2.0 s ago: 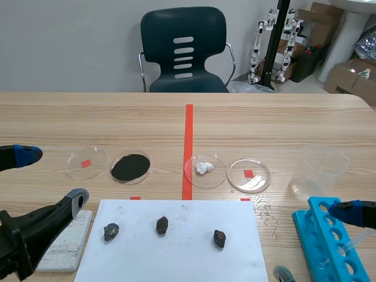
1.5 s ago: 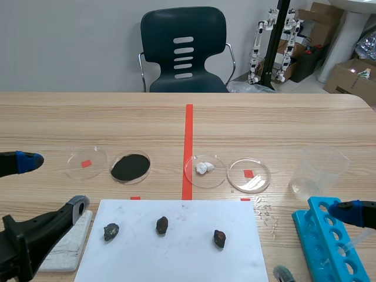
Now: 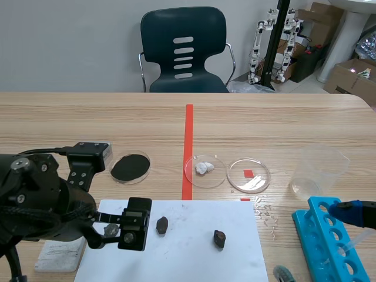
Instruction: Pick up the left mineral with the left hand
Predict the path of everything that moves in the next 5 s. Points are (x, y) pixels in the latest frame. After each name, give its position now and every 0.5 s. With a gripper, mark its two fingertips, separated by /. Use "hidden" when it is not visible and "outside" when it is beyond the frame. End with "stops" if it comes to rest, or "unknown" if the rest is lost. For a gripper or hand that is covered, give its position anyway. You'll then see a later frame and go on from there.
robot's left gripper: (79, 225)/(136, 226) (95, 213)/(152, 207) (84, 225)/(139, 220) (89, 230)/(143, 225) (92, 231)/(144, 227) (96, 226)/(142, 222) (106, 225)/(131, 223) (112, 225)/(126, 224) (118, 221)/(120, 221) stops

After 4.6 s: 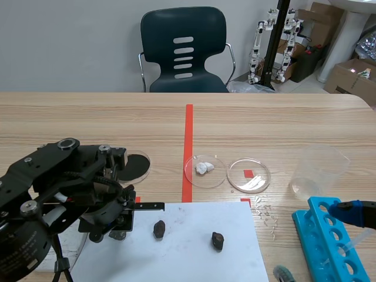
robot's left gripper: (118, 222)/(120, 221) (116, 217)/(118, 217) (112, 207)/(114, 207) (108, 223)/(112, 223) (88, 221)/(130, 218) (90, 227)/(131, 225) (91, 229)/(131, 227) (98, 233)/(123, 232) (107, 233)/(115, 232) (105, 218)/(114, 218) (70, 186)/(79, 185)

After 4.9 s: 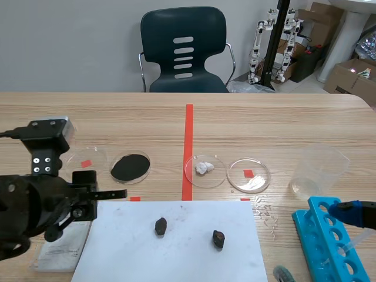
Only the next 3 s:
robot's left gripper: (81, 191)/(91, 190) (60, 176)/(70, 177) (52, 170)/(62, 174) stops

